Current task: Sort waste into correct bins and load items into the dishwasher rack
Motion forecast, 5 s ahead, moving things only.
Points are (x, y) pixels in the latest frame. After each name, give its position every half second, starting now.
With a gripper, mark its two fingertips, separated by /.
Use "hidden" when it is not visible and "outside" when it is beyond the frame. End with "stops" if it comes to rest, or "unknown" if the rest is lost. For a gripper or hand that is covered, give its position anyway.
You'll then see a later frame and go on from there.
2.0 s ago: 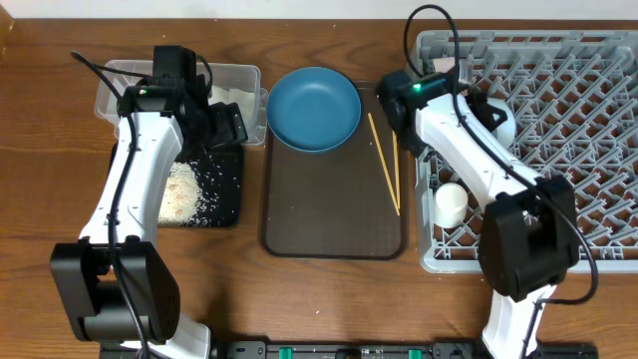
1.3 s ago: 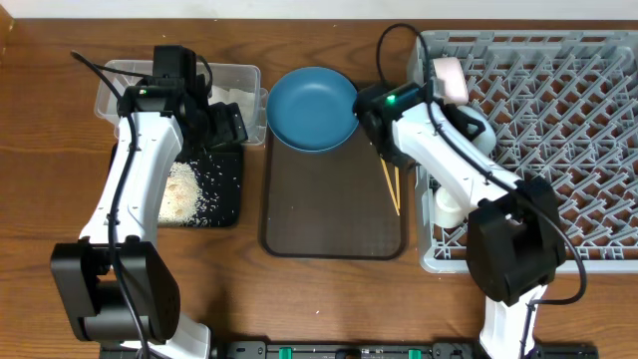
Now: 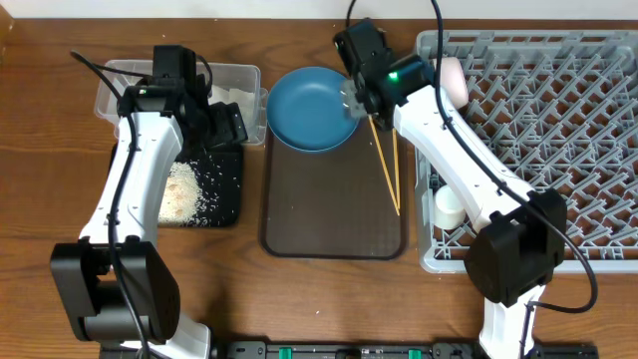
dark blue plate: (313, 109) (313, 109) (313, 113) (320, 119) (392, 60) (533, 41) (563, 61) (550, 79) (535, 91) (523, 94) (522, 94)
robot's right gripper: (359, 97)/(398, 86) (342, 104)/(366, 102) (355, 124)/(367, 123) (359, 133)/(359, 133) (457, 44)/(457, 44) (612, 25)/(612, 25) (590, 37)/(590, 37) (581, 44)/(581, 44) (551, 67)/(559, 61) (541, 75)/(555, 69) (503, 79)/(557, 60)

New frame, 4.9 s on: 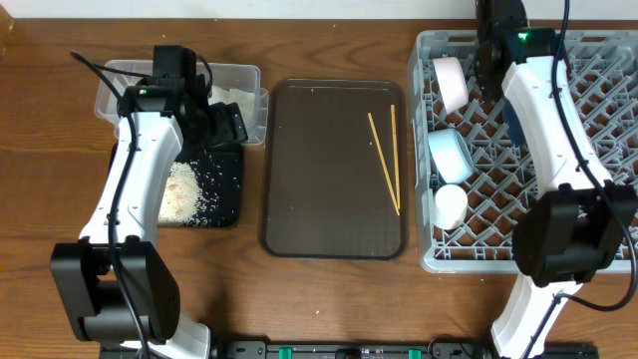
wooden chopstick: (384, 164) (384, 164) (384, 164) (384, 164) (384, 164) (384, 164) (382, 167) (432, 156) (481, 146) (500, 153) (501, 165)
robot's right gripper: (508, 83)/(561, 63) (507, 47)/(570, 32) (384, 55)/(431, 33) (344, 117)/(369, 109) (364, 148)/(379, 143) (373, 150)/(384, 146) (379, 155)/(379, 155) (393, 102)/(393, 102) (485, 109)/(485, 109) (496, 126)/(496, 126) (507, 130)/(508, 129)

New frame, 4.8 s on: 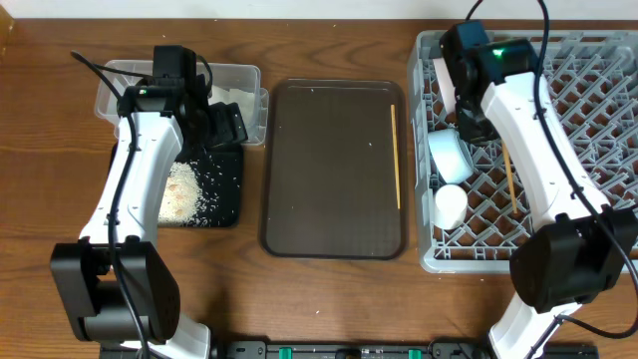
wooden chopstick: (506, 161) (493, 171) (480, 182) (480, 182) hidden (480, 182) stops
wooden chopstick: (396, 157) (396, 157) (396, 157) (396, 157) (396, 157) (396, 157) (396, 157) (389, 157) (382, 159) (393, 127) (462, 144)
robot's right gripper: (502, 130)/(502, 130) (500, 131)/(517, 127) (433, 117)/(447, 113) (368, 139)/(391, 132) (373, 148)/(399, 142) (376, 155)/(401, 150) (375, 160)/(399, 157) (377, 159)/(399, 157) (380, 160)/(380, 160) (394, 120)/(394, 120) (481, 130)/(481, 130)

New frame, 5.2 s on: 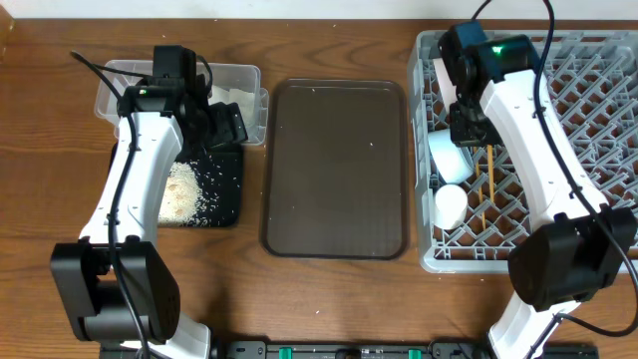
wooden chopstick: (489, 152) (503, 158) (495, 155) (490, 161) (485, 167) (480, 173) stops
robot's right gripper: (489, 139)/(489, 139) (504, 149)/(504, 149) (493, 151)/(517, 147) (485, 148)/(510, 144) (453, 112)/(490, 105) (454, 131)/(527, 112) (551, 162)/outside (517, 152)/(586, 156) (478, 190)/(536, 188) (465, 206)/(520, 202) (465, 206)/(521, 201)

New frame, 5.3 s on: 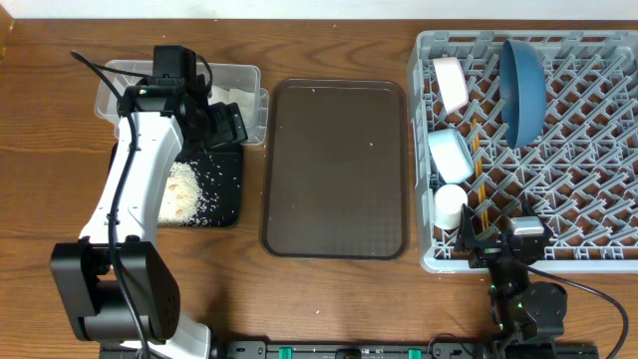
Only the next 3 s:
robot's left gripper: (206, 127)/(247, 116) (208, 84)/(250, 84) (202, 109)/(250, 126) (204, 181)/(251, 197) (198, 193)/(246, 206) stops

